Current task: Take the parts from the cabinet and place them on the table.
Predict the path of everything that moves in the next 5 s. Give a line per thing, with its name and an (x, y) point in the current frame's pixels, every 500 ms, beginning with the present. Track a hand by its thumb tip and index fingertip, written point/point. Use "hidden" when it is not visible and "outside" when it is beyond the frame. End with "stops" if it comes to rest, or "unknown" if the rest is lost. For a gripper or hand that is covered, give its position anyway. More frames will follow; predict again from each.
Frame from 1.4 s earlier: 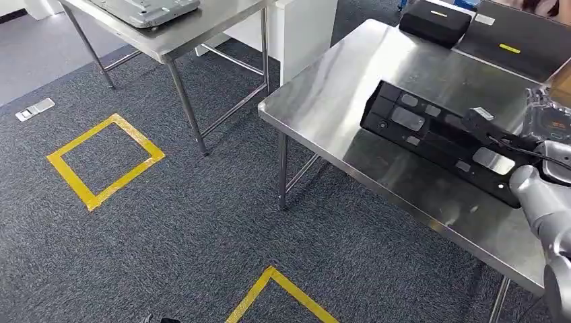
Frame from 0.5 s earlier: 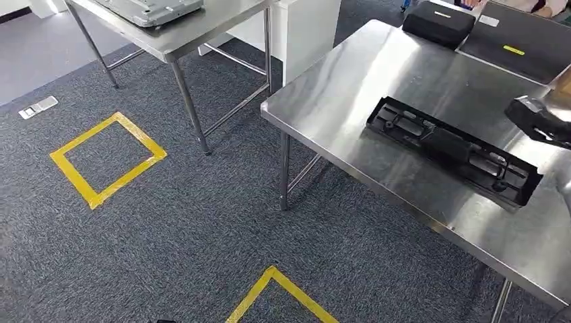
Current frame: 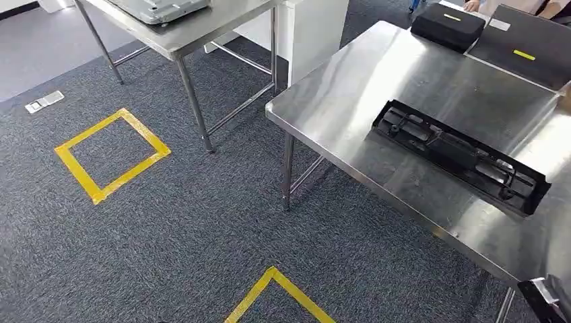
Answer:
black plastic bracket part: (460, 156) (456, 155) (451, 154) (429, 145) (395, 130) (338, 113) (248, 98) (79, 92) hidden hidden hidden
right hand of person in black trousers: (465, 7)/(469, 12) outside outside outside (323, 43)/(335, 53) (268, 67)/(278, 75) (180, 72)/(186, 77) (2, 46)/(7, 41) outside outside outside
left hand of person in black trousers: outside outside outside outside (291, 7)/(288, 12) (218, 20)/(217, 27) (150, 37)/(152, 46) outside outside outside outside

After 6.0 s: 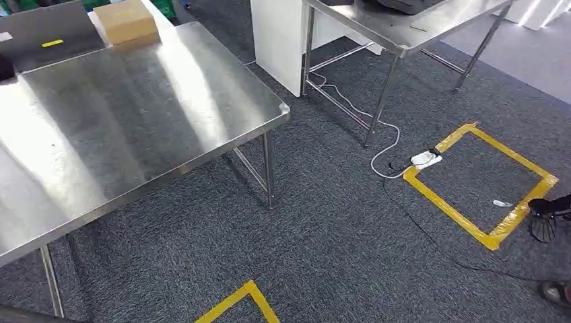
left hand of person in grey trousers: outside outside (535, 131)/(538, 137) (469, 102)/(471, 108) (403, 72)/(404, 79) (350, 58)/(351, 65) (297, 51)/(298, 58) (244, 50)/(246, 57) (186, 58)/(187, 66) (125, 75)/(128, 83) (63, 93)/(68, 101)
right hand of person in grey trousers: outside outside outside outside (519, 125)/(517, 133) (457, 96)/(456, 103) (399, 76)/(400, 83) (343, 64)/(346, 70) (286, 61)/(289, 67) (232, 64)/(235, 70) (178, 69)/(182, 75)

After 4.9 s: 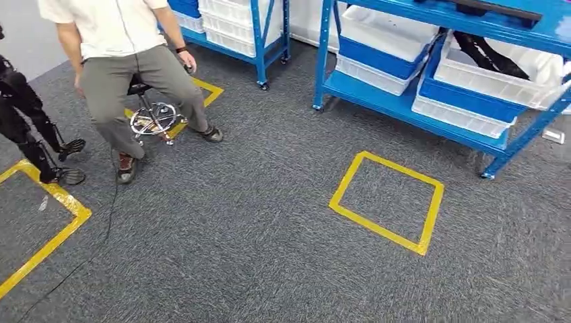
left hand of person in grey trousers: (78, 88)/(82, 96) (5, 112)/(12, 120) outside outside outside outside outside outside outside outside outside
right hand of person in grey trousers: (189, 67)/(193, 73) (135, 77)/(140, 83) (76, 103)/(83, 108) (50, 111)/(57, 116) (39, 118)/(48, 123) (39, 118)/(47, 123) (36, 120)/(44, 125) (30, 127)/(38, 132) (19, 134)/(25, 139) (8, 141)/(12, 146) outside

